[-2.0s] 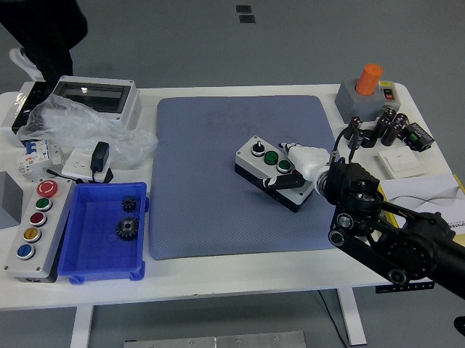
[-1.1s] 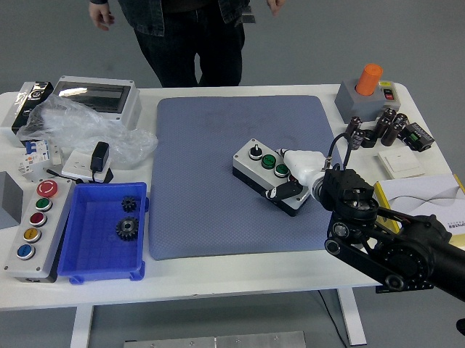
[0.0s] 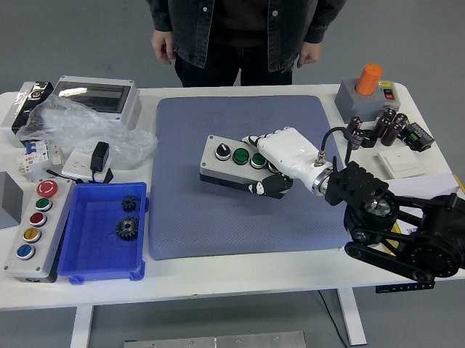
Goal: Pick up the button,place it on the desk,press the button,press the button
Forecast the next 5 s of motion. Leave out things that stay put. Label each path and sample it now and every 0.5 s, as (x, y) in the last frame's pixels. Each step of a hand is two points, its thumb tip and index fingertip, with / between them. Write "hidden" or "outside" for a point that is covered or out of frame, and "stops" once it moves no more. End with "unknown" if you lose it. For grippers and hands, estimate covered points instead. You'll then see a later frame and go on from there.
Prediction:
grey four-button control box: (243, 167) (244, 176) (244, 180) (248, 184) (252, 185) stops
white and black robot hand: (248, 187)/(243, 139) (252, 196)/(235, 152) (253, 200)/(234, 157) (256, 202)/(237, 161) (255, 204)/(241, 162) (256, 203)/(242, 161) (256, 202)/(242, 161) (257, 203)/(243, 162) (258, 206)/(244, 162) (262, 203)/(242, 159) (253, 197)/(236, 146)
human hand on the left: (171, 58)/(169, 64) (169, 64)/(169, 69) outside outside outside outside outside outside (149, 44)/(141, 42) (169, 58)/(163, 60) (169, 60)/(164, 59)
human hand on the right: (299, 66)/(305, 62) (293, 67)/(299, 65) (292, 73)/(298, 70) (291, 75)/(298, 72) (292, 75)/(298, 72) (291, 76)/(297, 72) (291, 76)/(297, 73) (291, 76)/(298, 72) (294, 71)/(300, 67) (291, 74)/(298, 71) (292, 75)/(298, 71)

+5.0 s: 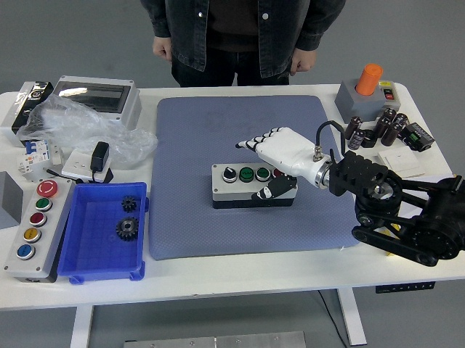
white and black robot hand: (253, 197)/(236, 146) (275, 169)/(275, 110) (300, 171)/(304, 122) (320, 179)/(307, 151) (306, 191)/(288, 169) (293, 190)/(276, 169) (289, 192)/(272, 170) (293, 191)/(279, 170) (293, 194)/(277, 173) (292, 181)/(276, 159) (297, 128)/(287, 96)
human hand on the left: (169, 60)/(164, 59) (169, 60)/(164, 59) (169, 60)/(164, 59) (169, 60)/(164, 59) (169, 60)/(164, 59) (169, 60)/(164, 59) (169, 60)/(164, 59) (169, 60)/(164, 59) (169, 60)/(164, 59) (169, 53)/(164, 51) (173, 23)/(171, 23)
human hand on the right: (292, 75)/(298, 71) (292, 74)/(298, 71) (291, 74)/(298, 71) (291, 75)/(298, 71) (291, 75)/(297, 72) (291, 75)/(297, 72) (291, 75)/(297, 72) (291, 75)/(297, 72) (291, 75)/(297, 72) (287, 76)/(293, 74) (266, 76)/(272, 77)

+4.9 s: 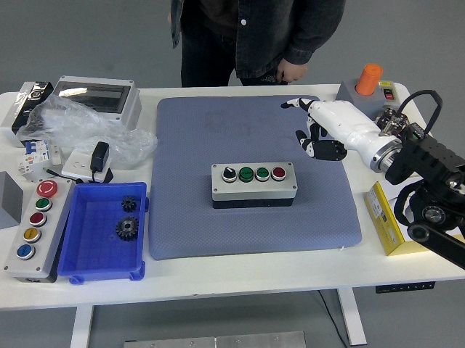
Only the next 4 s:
white and black robot hand: (297, 132)/(281, 106) (296, 114)/(312, 56) (354, 76)/(380, 26) (403, 50)/(425, 10) (427, 38)/(445, 4) (437, 28)/(451, 0) (431, 24)/(434, 0) (419, 33)/(401, 19) (426, 41)/(388, 39)
human hand on the right: (278, 80)/(284, 81) (217, 57)/(222, 59) outside outside outside outside outside outside outside

